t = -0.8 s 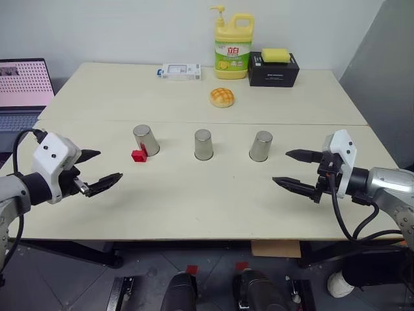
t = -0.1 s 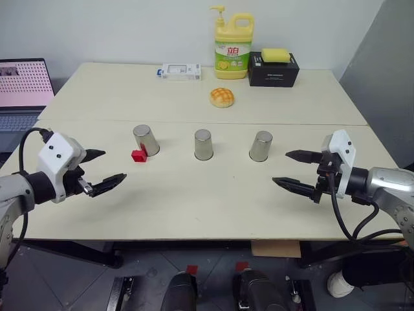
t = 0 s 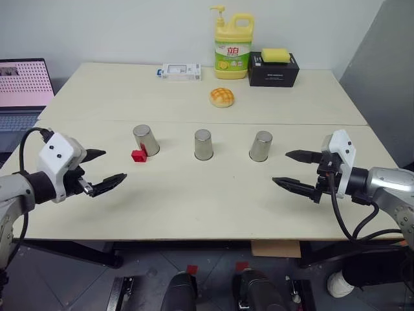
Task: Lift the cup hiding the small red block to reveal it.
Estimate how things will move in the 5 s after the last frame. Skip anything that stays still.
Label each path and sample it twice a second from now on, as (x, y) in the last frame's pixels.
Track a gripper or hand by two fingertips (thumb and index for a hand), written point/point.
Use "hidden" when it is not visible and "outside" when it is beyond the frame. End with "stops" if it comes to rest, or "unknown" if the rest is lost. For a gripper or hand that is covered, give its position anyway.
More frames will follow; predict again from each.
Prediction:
steel cup: (146, 141) (146, 141) (146, 141) (131, 135) (154, 120) (186, 136) (206, 150) (206, 150) (206, 150) (202, 144) (216, 146)
steel cup: (203, 144) (203, 144) (203, 144) (203, 144) (201, 147) (162, 144) (133, 141) stops
small red block: (139, 156) (139, 156) (139, 156) (139, 156) hidden hidden hidden hidden hidden (205, 157) (202, 157)
left gripper: (106, 152)/(127, 175) (107, 151)/(128, 173) (108, 150)/(129, 172) (106, 151)/(127, 173) (106, 152)/(127, 173) (107, 152)/(128, 173) (116, 155)/(134, 177) (131, 161)/(146, 185) (137, 165)/(151, 189) (140, 162)/(153, 188) (143, 159)/(157, 185)
right gripper: (285, 154)/(272, 179) (284, 156)/(271, 181) (283, 157)/(271, 182) (283, 157)/(271, 182) (283, 157)/(270, 182) (280, 154)/(267, 179) (260, 144)/(246, 168) (223, 130)/(208, 150) (206, 133)/(193, 150) (200, 134)/(190, 148) (215, 134)/(205, 148)
hand on the left: outside outside (239, 110)/(223, 97) (145, 135)/(127, 114) (159, 126)/(146, 105) (198, 127)/(182, 112) (291, 125)/(276, 116) (393, 118)/(386, 111) outside outside outside
hand on the right: outside outside (371, 208)/(376, 220) (388, 171)/(382, 180) (236, 143)/(226, 152) (152, 106)/(134, 98) (118, 81)/(95, 61) outside outside outside outside

